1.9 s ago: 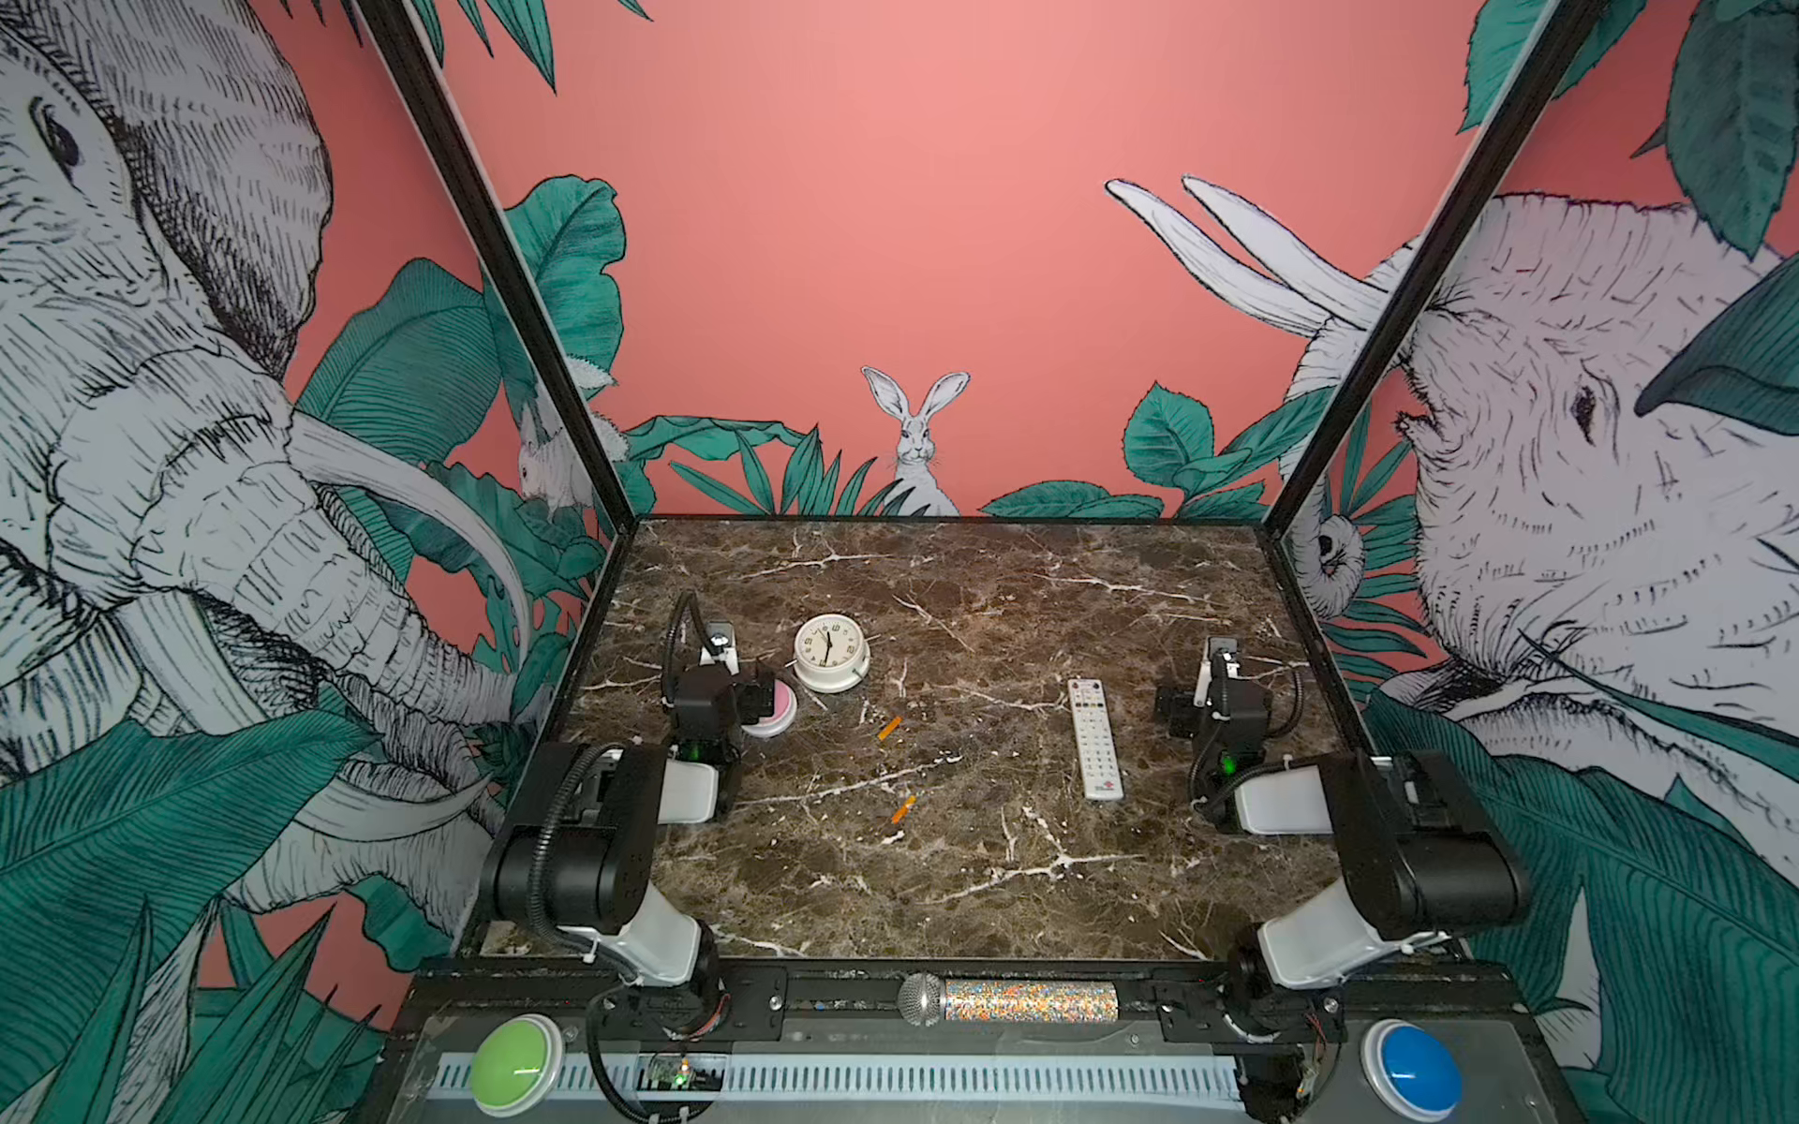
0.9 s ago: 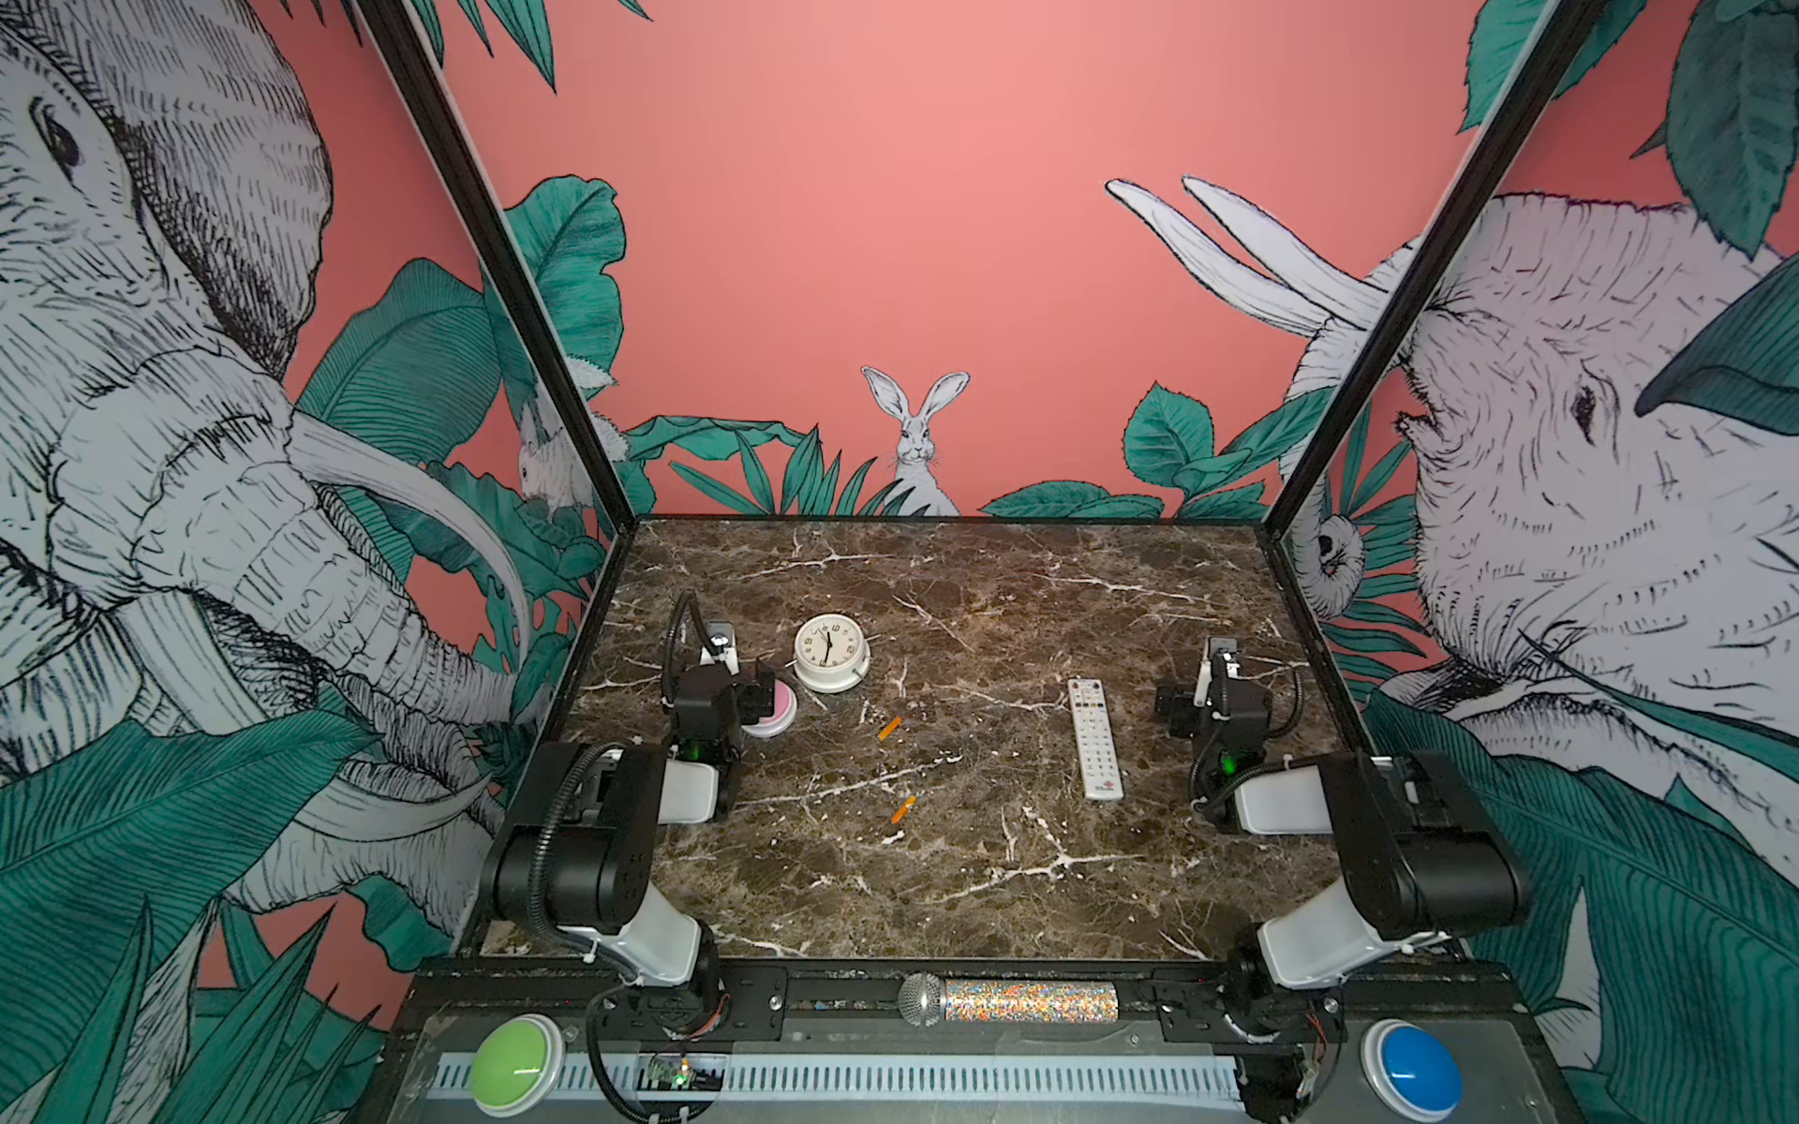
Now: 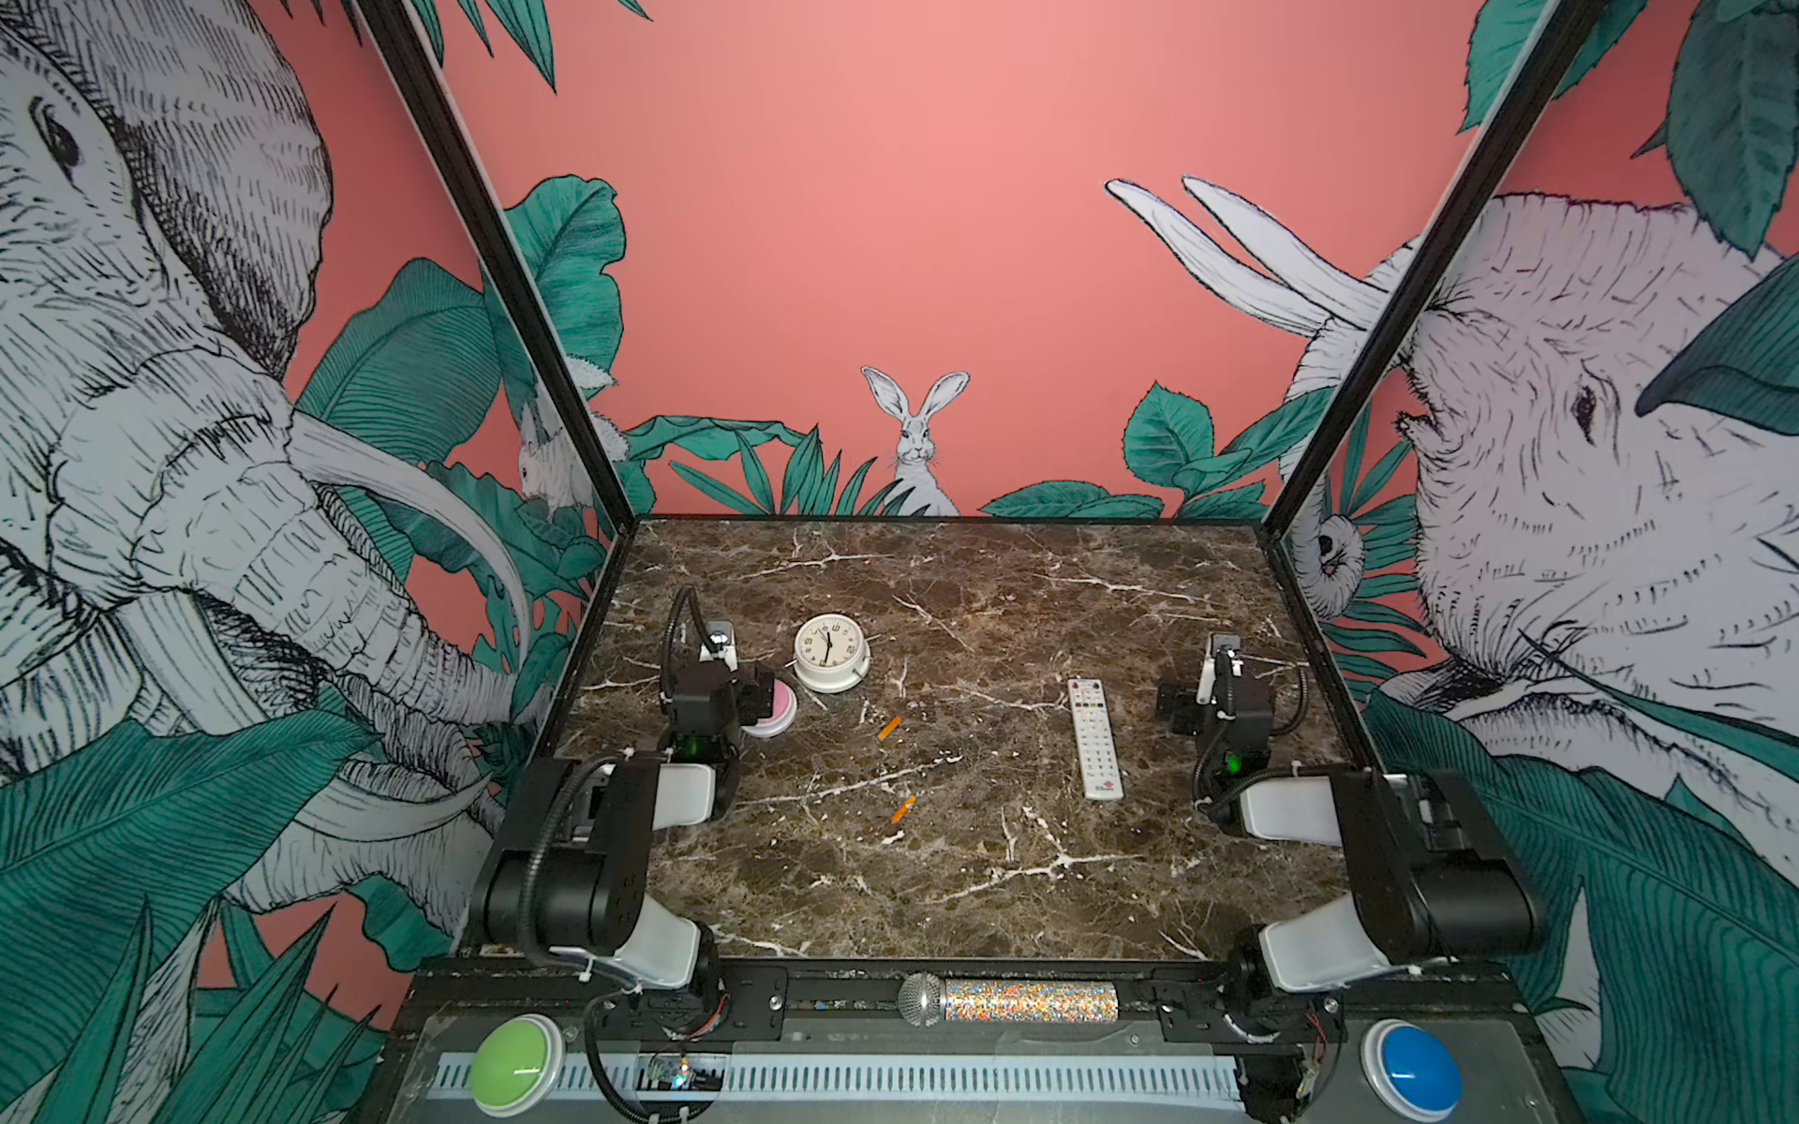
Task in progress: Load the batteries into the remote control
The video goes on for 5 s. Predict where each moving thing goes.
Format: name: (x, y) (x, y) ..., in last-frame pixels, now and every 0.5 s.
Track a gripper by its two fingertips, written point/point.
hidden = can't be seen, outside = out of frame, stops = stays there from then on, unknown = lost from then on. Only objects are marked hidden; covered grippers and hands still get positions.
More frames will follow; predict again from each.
left gripper: (703, 691)/(770, 691) (722, 649)/(784, 649) (767, 677)/(824, 683) (834, 705)/(882, 719) (863, 719)/(908, 736) (863, 717)/(910, 734) (858, 717)/(906, 732) (853, 711)/(899, 726) (850, 710)/(895, 724) (853, 713)/(898, 729) (875, 702)/(913, 719)
right gripper: (1158, 700)/(1220, 700) (1172, 674)/(1231, 674) (1130, 722)/(1183, 714) (1090, 734)/(1141, 726) (1068, 743)/(1118, 735) (1068, 748)/(1117, 742) (1070, 755)/(1118, 750) stops

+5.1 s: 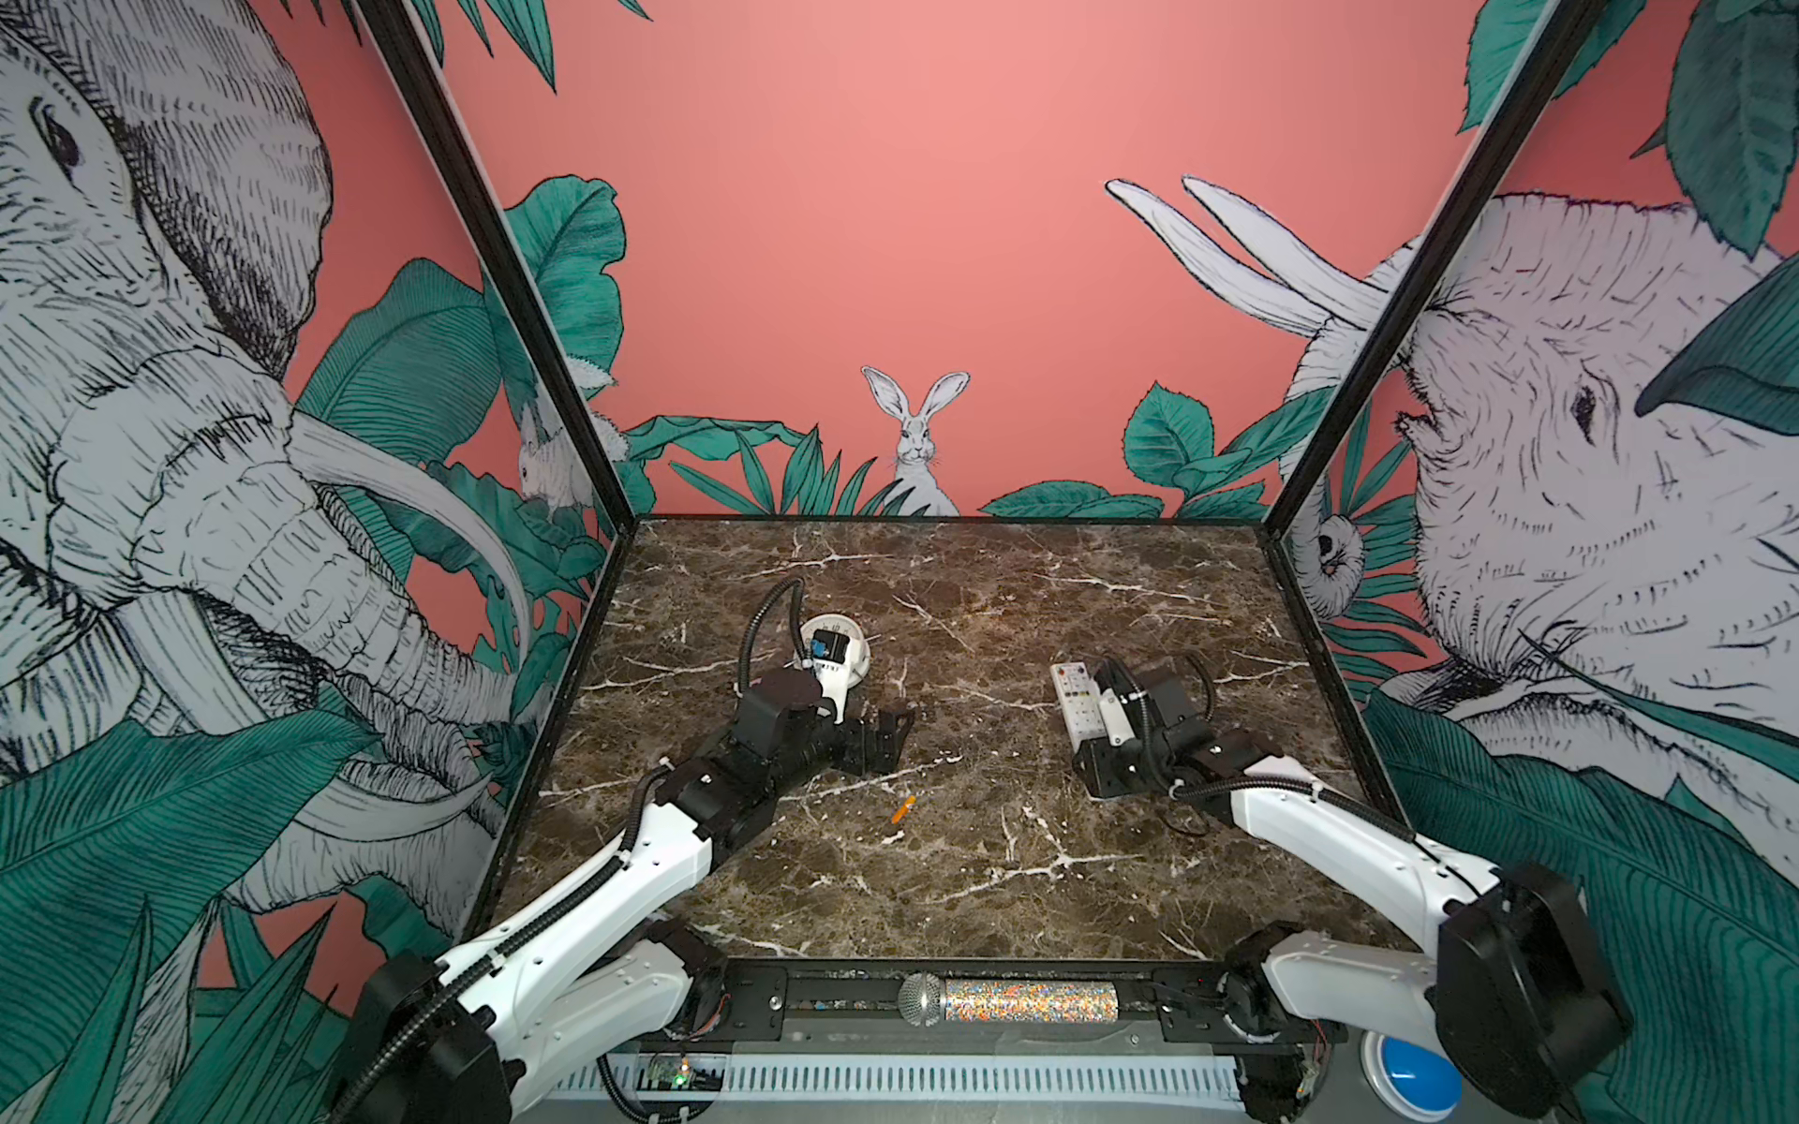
white remote control: (1088, 728) (1051, 714) (1003, 708) (978, 717) (970, 728) (963, 717) (956, 705) (944, 719) stops
left gripper: (880, 700)/(916, 717) (916, 697)/(947, 705) (961, 691)/(975, 702) (984, 708)/(998, 717) (984, 711)/(995, 711) (971, 700)/(984, 695) (959, 688)/(973, 680) (939, 688)/(951, 676) (926, 688)/(937, 674) (914, 686)/(926, 672) (906, 683)/(917, 669)
right gripper: (1077, 759)/(1113, 750) (1037, 747)/(1074, 742) (998, 750)/(1026, 745) (981, 764)/(1003, 756) (970, 778)/(992, 767) (974, 773)/(997, 759) (978, 767)/(1001, 750) (963, 782)/(991, 766) (955, 786)/(985, 768) (953, 776)/(981, 757) (958, 768)/(984, 748)

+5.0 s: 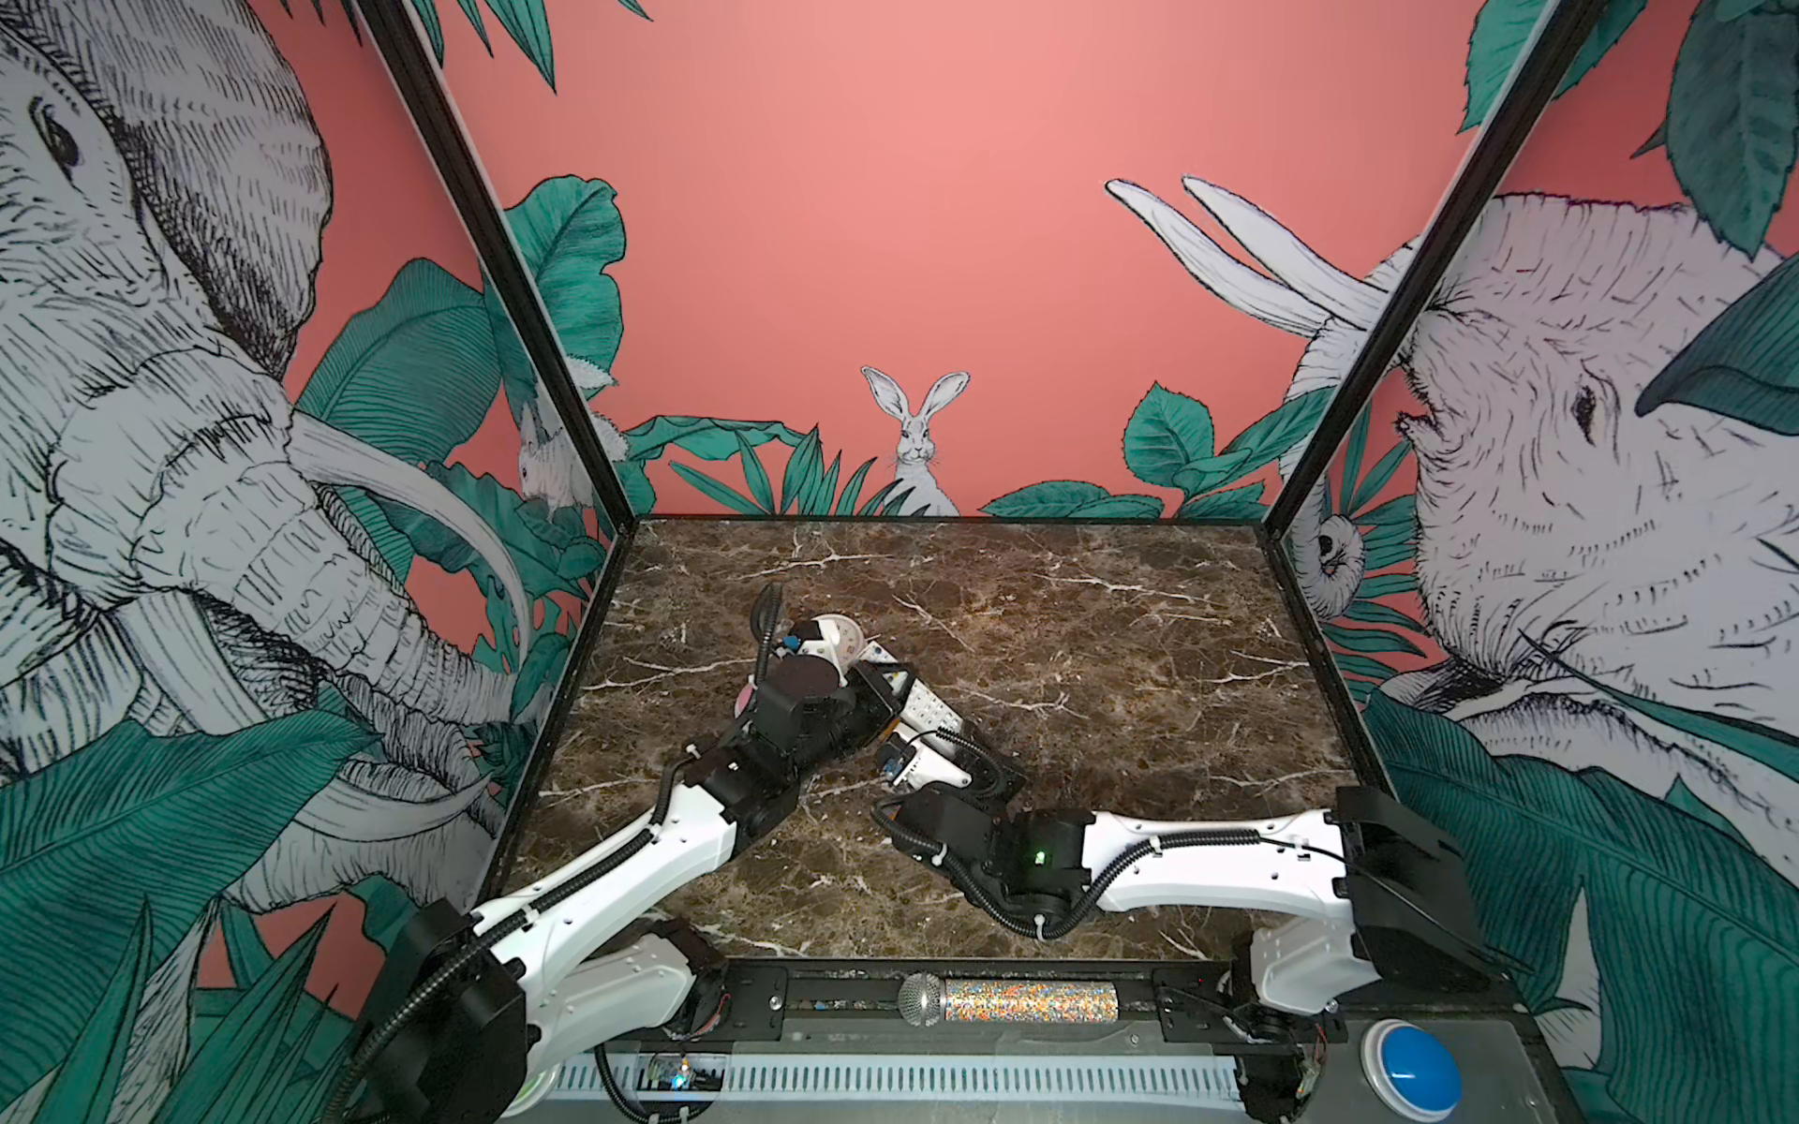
white remote control: (933, 714) (936, 717) (953, 714) (984, 691) (983, 681) (964, 659) (959, 646) (950, 649) (945, 660) (941, 671) (938, 680)
left gripper: (905, 683)/(916, 669) (899, 688)/(925, 660) (906, 695)/(929, 660) (931, 699)/(951, 663) (939, 693)/(959, 663) (948, 682)/(962, 657) stops
right gripper: (959, 767)/(984, 747) (964, 767)/(987, 747) (985, 767)/(997, 747) (1012, 753)/(1016, 736) (1005, 747)/(991, 735) (986, 733)/(972, 724) (978, 725)/(964, 714) (970, 731)/(959, 719) (968, 738)/(955, 729) (968, 746)/(954, 740) (975, 754)/(959, 761)

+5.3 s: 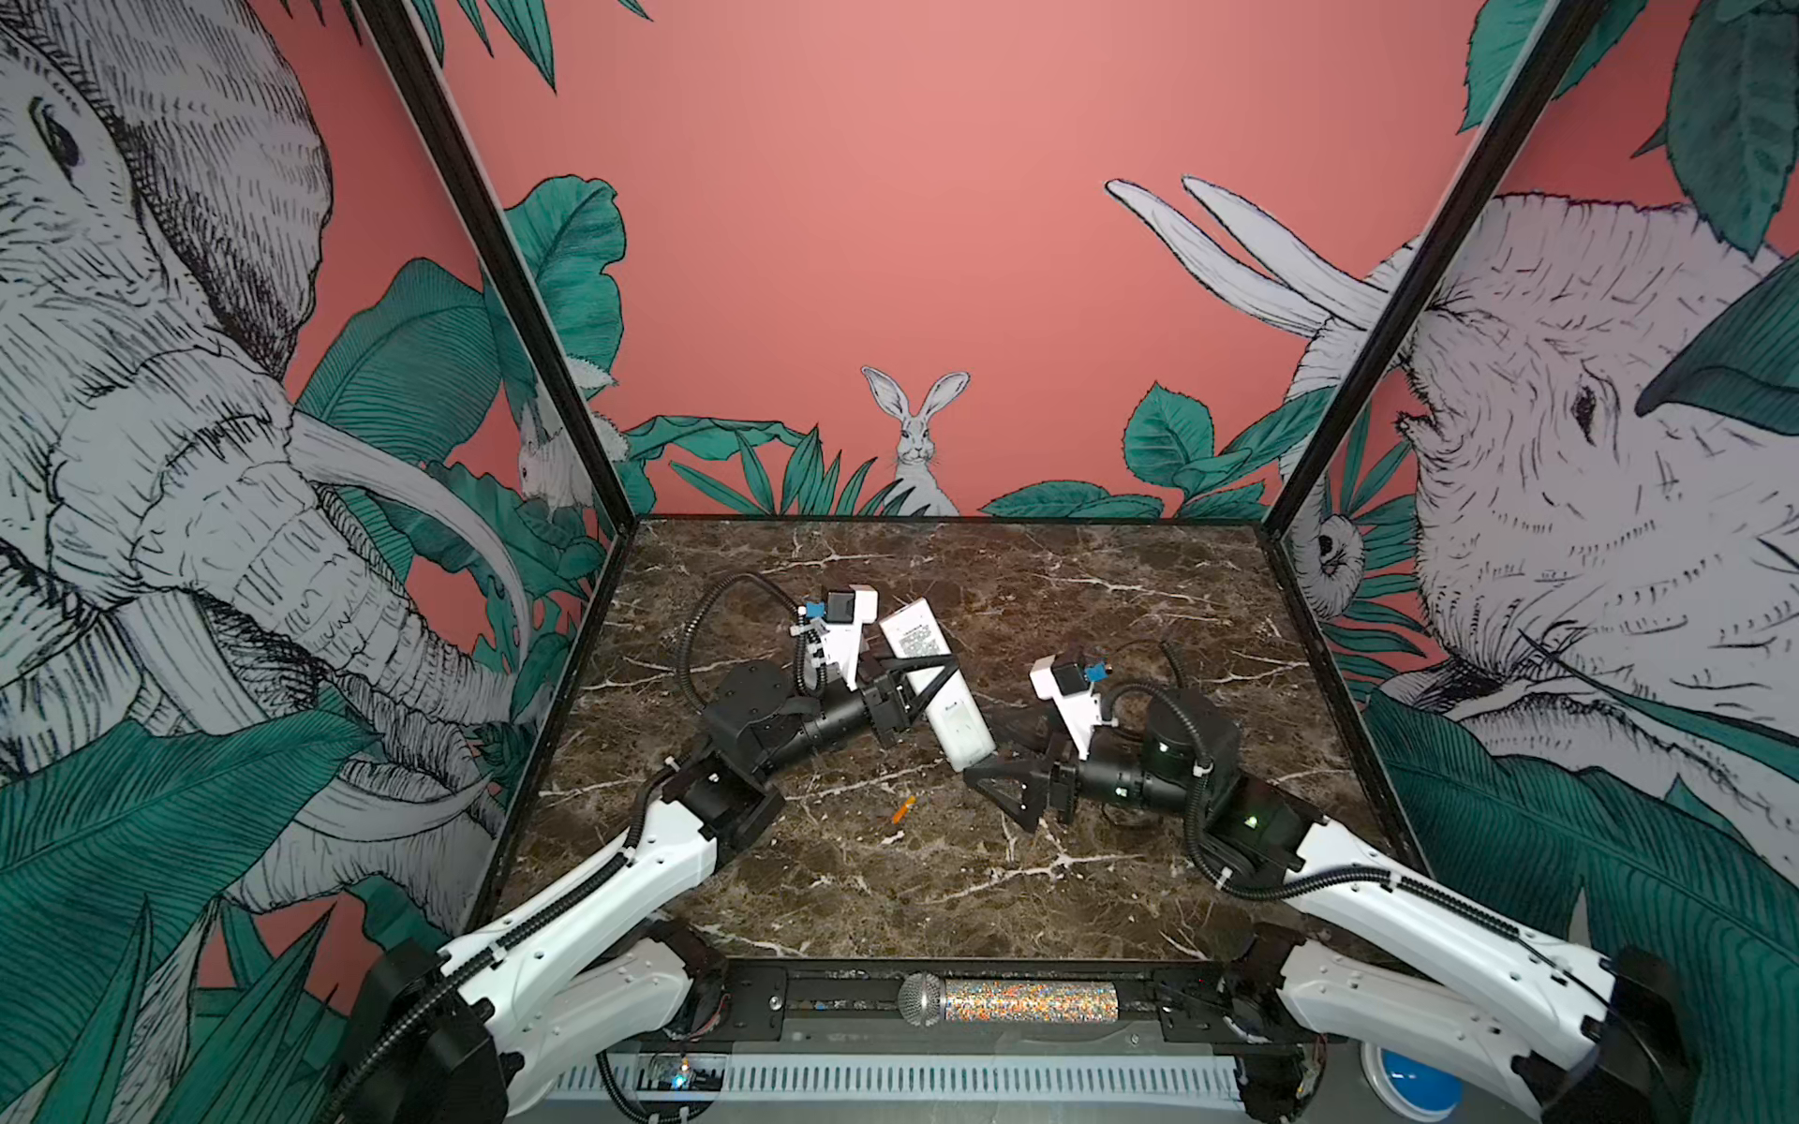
white remote control: (936, 686) (928, 702) (924, 725) (925, 744) (929, 755) (930, 759) (930, 760) (929, 762) stops
left gripper: (947, 672)/(959, 658) (942, 688)/(950, 674) (938, 709)/(946, 698) (941, 725)/(950, 718) (946, 732)/(955, 727) (949, 735)/(957, 729) (950, 738)/(959, 732) (948, 739)/(957, 733) stops
right gripper: (978, 759)/(961, 773) (1015, 767)/(989, 781) (997, 797)/(967, 821) (984, 828)/(957, 856) (973, 845)/(949, 872) (962, 844)/(941, 865) (952, 839)/(934, 858) stops

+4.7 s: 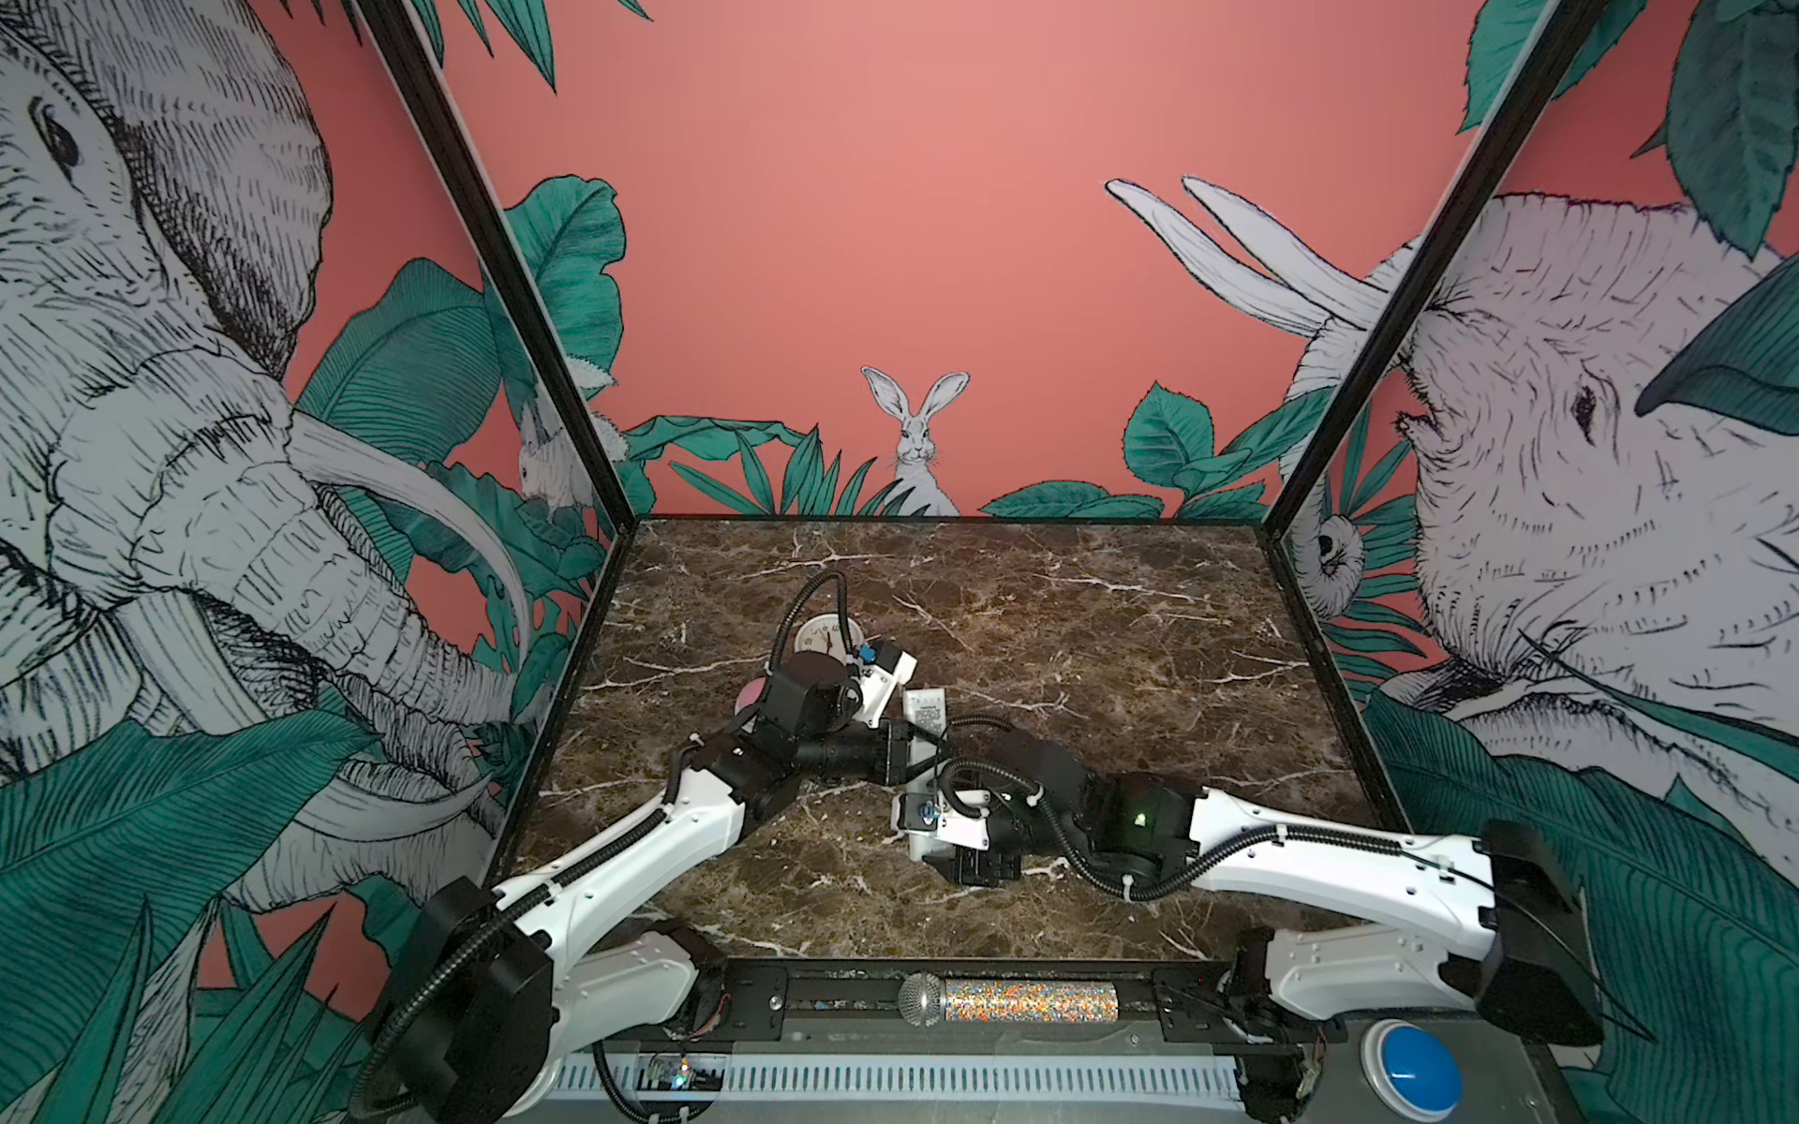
white remote control: (928, 773) (928, 778) (928, 777) (928, 774) (928, 772) (930, 768) (934, 761) (936, 758) (936, 756) (933, 751) (930, 735)
left gripper: (942, 747)/(950, 742) (942, 753)/(950, 747) (943, 753)/(951, 747) (944, 752)/(953, 746) (945, 750)/(953, 744) (947, 745)/(955, 740) (950, 738)/(959, 733) (950, 736)/(959, 730) (950, 733)/(959, 728) (943, 728)/(951, 720) (938, 713)/(947, 704)
right gripper: (939, 837)/(925, 857) (939, 837)/(925, 854) (943, 837)/(929, 854) (943, 838)/(929, 855) (942, 840)/(928, 857) (942, 838)/(928, 855) (942, 834)/(928, 851) (944, 831)/(930, 851) (944, 829)/(930, 849) (954, 817)/(940, 827) (964, 796)/(951, 782)

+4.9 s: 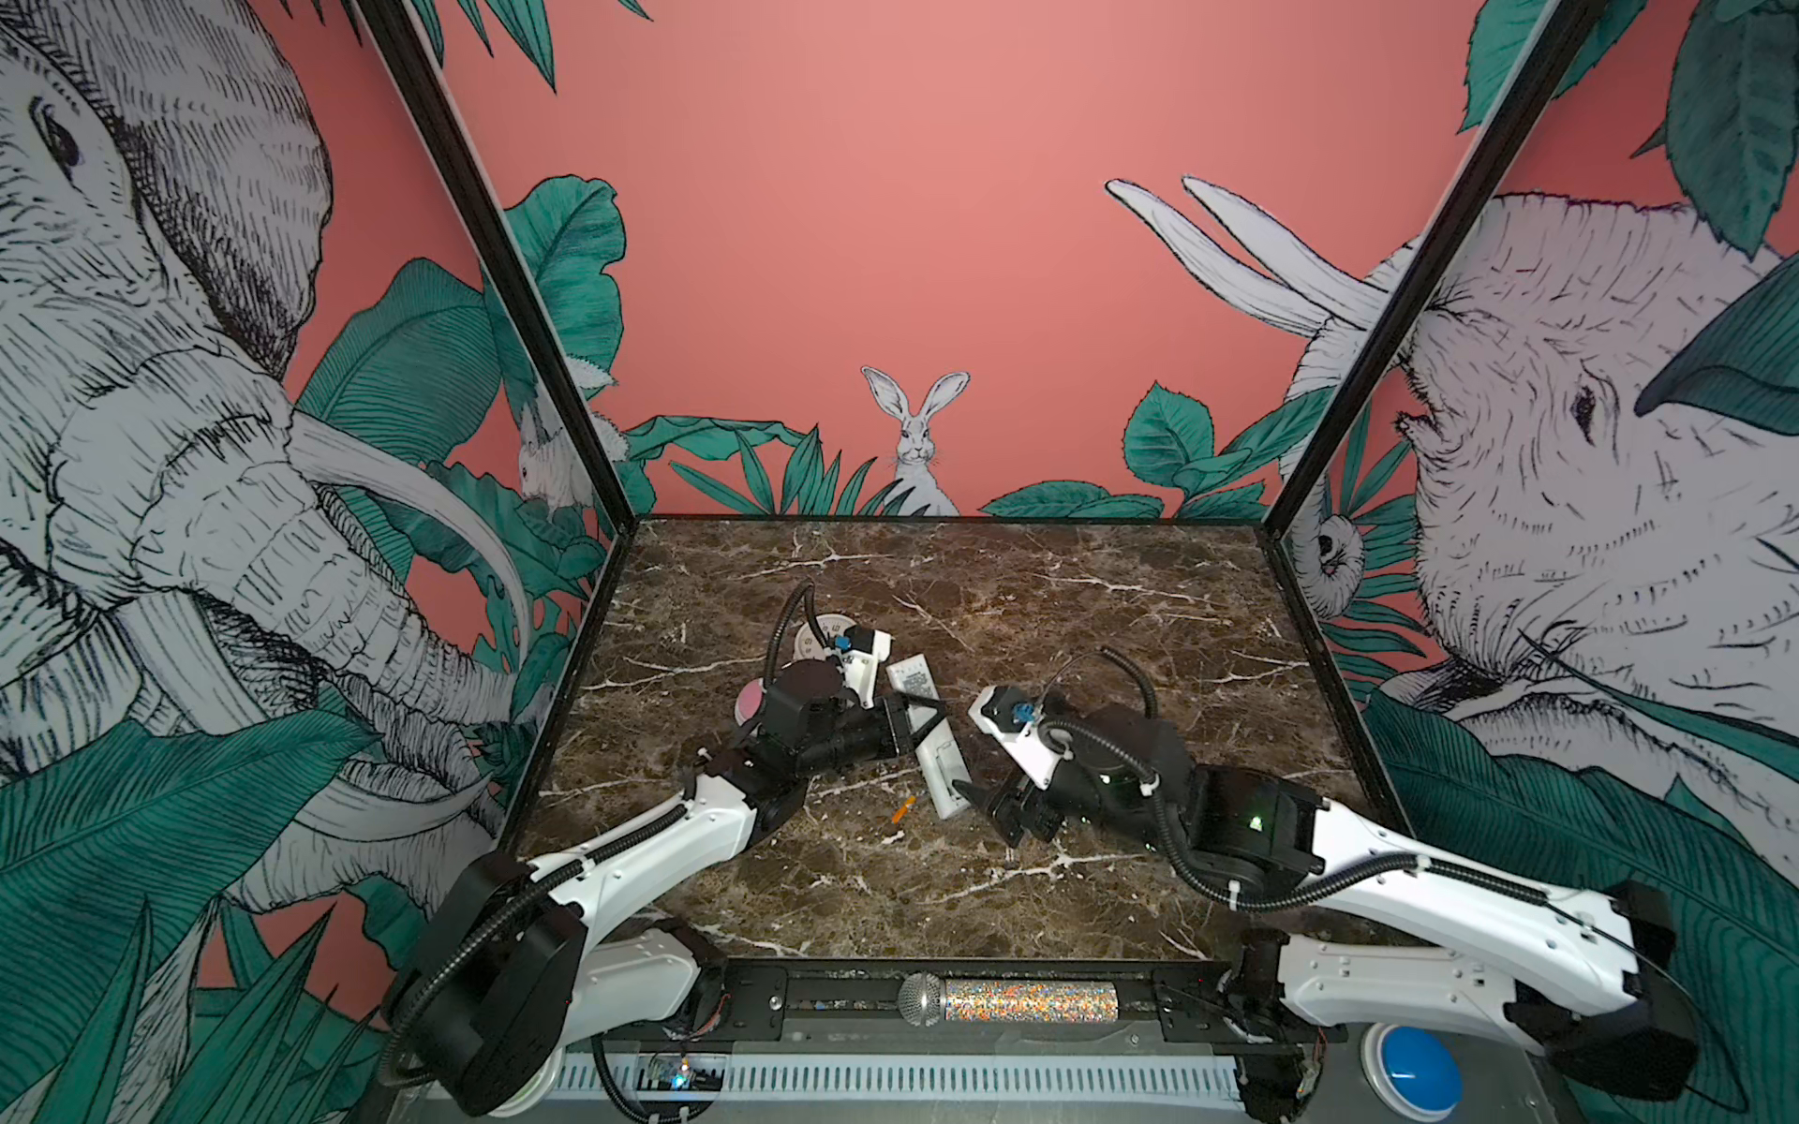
right gripper: (964, 798)/(950, 784) (964, 790)/(953, 776) (951, 783)/(940, 773) (943, 772)/(932, 764) stops

